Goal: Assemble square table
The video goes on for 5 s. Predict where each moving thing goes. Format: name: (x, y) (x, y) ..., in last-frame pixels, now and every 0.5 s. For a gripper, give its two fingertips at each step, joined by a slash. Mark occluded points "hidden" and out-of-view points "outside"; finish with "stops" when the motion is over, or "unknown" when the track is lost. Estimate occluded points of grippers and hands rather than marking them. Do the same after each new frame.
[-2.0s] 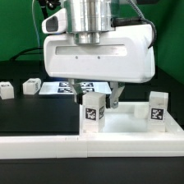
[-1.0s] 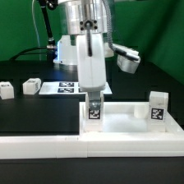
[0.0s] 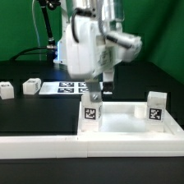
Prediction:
white square tabletop: (122, 122) (122, 122) (122, 122) (122, 122) (122, 122) (122, 122) (122, 122) (122, 121) (123, 121) (120, 120) (113, 118)
white table leg: (92, 114) (92, 114) (92, 114) (92, 114) (92, 114) (92, 114) (92, 114) (92, 114) (93, 113) (91, 111) (90, 108)
white table leg: (156, 114) (156, 114) (156, 114) (156, 114) (156, 114) (156, 114) (156, 114) (156, 114) (157, 113) (154, 111) (150, 106)
gripper: (106, 94)/(96, 102) (129, 75)/(125, 82) (129, 76)/(125, 83) (117, 81)/(118, 88) (114, 82)/(115, 91) (114, 92)/(116, 98) (112, 103)/(116, 110) (113, 108)/(115, 113) (114, 110)/(114, 111) (114, 111)/(114, 111) (95, 108)/(96, 108)

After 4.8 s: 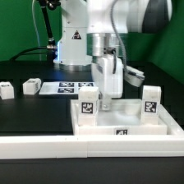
white square tabletop: (116, 118) (108, 118) (98, 115) (90, 112) (88, 109) (87, 105) (77, 102) (65, 102) (94, 109) (110, 112) (118, 115)
white table leg: (88, 108) (93, 108) (98, 107) (106, 104) (119, 100) (122, 94) (115, 90) (99, 87) (120, 90) (132, 91) (140, 92)
white table leg: (151, 107) (147, 103) (137, 99) (127, 93) (118, 87) (99, 83) (79, 81) (51, 81) (69, 87) (81, 90) (89, 91)
gripper: (107, 109)/(108, 109) (92, 108)/(92, 108) (65, 107)/(66, 107) (59, 108)/(61, 108) (54, 107)/(56, 107) (51, 107)/(54, 106) (50, 108)/(52, 107) (58, 109)/(59, 109) (104, 119)/(104, 119) (112, 120)/(112, 119) (123, 126)/(123, 126)

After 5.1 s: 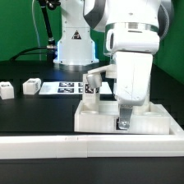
white square tabletop: (120, 116) (119, 118) (118, 121) stops
gripper: (124, 128)/(123, 127) (122, 130)/(121, 130) (122, 133)/(119, 128) (121, 134)/(118, 127) (106, 107)/(106, 104) (81, 80)/(94, 81) (44, 69)/(68, 71) (25, 66)/(57, 68) (18, 69)/(50, 69) (17, 66)/(46, 66) (20, 66)/(46, 65)

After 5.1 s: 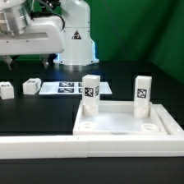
white table leg: (32, 86) (32, 86) (32, 86) (32, 86) (32, 86) (32, 86) (33, 86) (33, 87) (33, 78) (34, 65) (37, 63)
gripper: (17, 68)/(42, 67) (19, 69)/(43, 67) (17, 72)/(41, 70) (21, 79)/(44, 78) (22, 81)/(45, 79) (22, 85)/(43, 84) (24, 85)/(42, 84) (28, 85)/(38, 85) (27, 72)/(37, 72) (28, 64)/(39, 63) (38, 58)/(51, 56)

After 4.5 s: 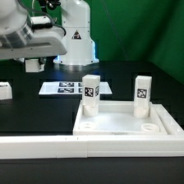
white table leg: (34, 65) (37, 63) (39, 61) (56, 55) (74, 49) (126, 65) (151, 78) (143, 88) (148, 93) (150, 99) (153, 104)
gripper: (28, 64)/(39, 63) (38, 58)/(51, 56) (32, 58)/(46, 57) (72, 40)/(88, 39) (70, 39)/(87, 38) (139, 62)/(156, 61) (144, 66)/(162, 65) (132, 79)/(149, 80) (140, 83)/(157, 83) (142, 90)/(158, 90) (146, 93)/(163, 94)

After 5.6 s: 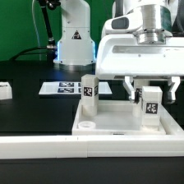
white square tabletop: (117, 120) (117, 120) (117, 120) (117, 120) (117, 120) (118, 121) (120, 121) (121, 122) (123, 122) (122, 122) (121, 122)
white table leg: (152, 110) (152, 110) (152, 110) (152, 110) (152, 110) (153, 110) (154, 110) (156, 111) (158, 112) (157, 112) (154, 112)
gripper: (142, 101)/(163, 102) (135, 101)/(171, 102) (131, 99)/(167, 99) (120, 100)/(157, 99) (136, 102)/(175, 101) (142, 102)/(168, 103) (149, 103)/(165, 105) (158, 104)/(164, 108) (150, 103)/(175, 109) (139, 103)/(178, 105) (136, 104)/(169, 104)

